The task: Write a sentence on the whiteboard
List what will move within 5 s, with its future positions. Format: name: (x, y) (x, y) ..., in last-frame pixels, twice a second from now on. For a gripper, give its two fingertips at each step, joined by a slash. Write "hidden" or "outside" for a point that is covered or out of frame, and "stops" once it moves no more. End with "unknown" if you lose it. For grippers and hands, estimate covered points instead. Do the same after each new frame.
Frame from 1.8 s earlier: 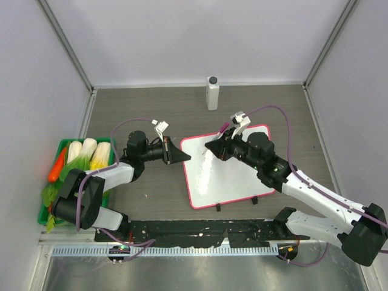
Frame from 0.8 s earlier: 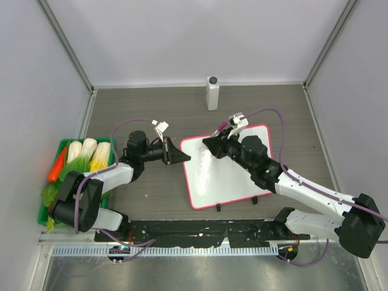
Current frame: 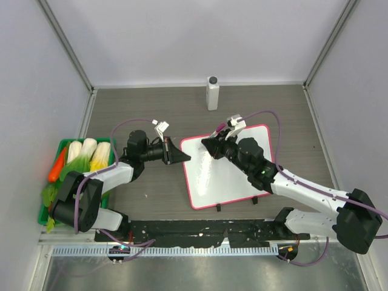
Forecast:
marker with magenta cap: (212, 136) (211, 136) (212, 136) (214, 135) (213, 136) (212, 139) (213, 144) (213, 145) (213, 145) (212, 143) (213, 141)
robot's right gripper: (203, 141)/(205, 140) (203, 139)/(205, 139) (205, 139)/(207, 138) (207, 137)/(210, 137) (204, 138)/(207, 138) (204, 141)/(206, 140) (205, 147)/(207, 146) (205, 151)/(207, 150) (206, 149)/(208, 148) (204, 146)/(207, 145) (206, 144)/(208, 144)

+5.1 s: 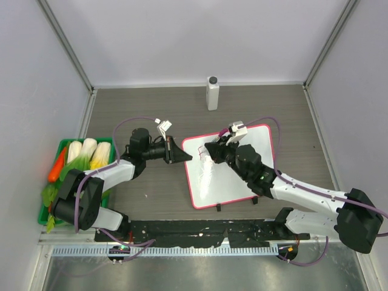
marker with magenta cap: (214, 141) (218, 139) (219, 140) (218, 141) (216, 142) (217, 144) (218, 143) (219, 141) (220, 142) stops
robot's right gripper: (207, 143)/(210, 143) (210, 142)/(213, 142) (211, 143)/(214, 143) (212, 144)/(215, 143) (209, 146)/(211, 146) (210, 148)/(212, 147) (212, 147)/(214, 146) (212, 145)/(215, 144) stops

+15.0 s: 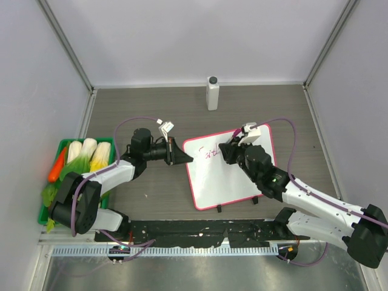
marker with magenta cap: (229, 141) (229, 140) (229, 138) (230, 138) (232, 139) (235, 139) (241, 137) (247, 136) (241, 140) (242, 137) (242, 136)
robot's right gripper: (221, 145)/(224, 144) (221, 145)/(223, 145) (222, 141)/(224, 141) (224, 140)/(226, 140) (225, 143)/(228, 143) (226, 146)/(228, 146) (232, 140)/(235, 140) (237, 139)/(239, 139) (233, 143)/(235, 143) (234, 139)/(236, 139) (233, 139)/(236, 139)

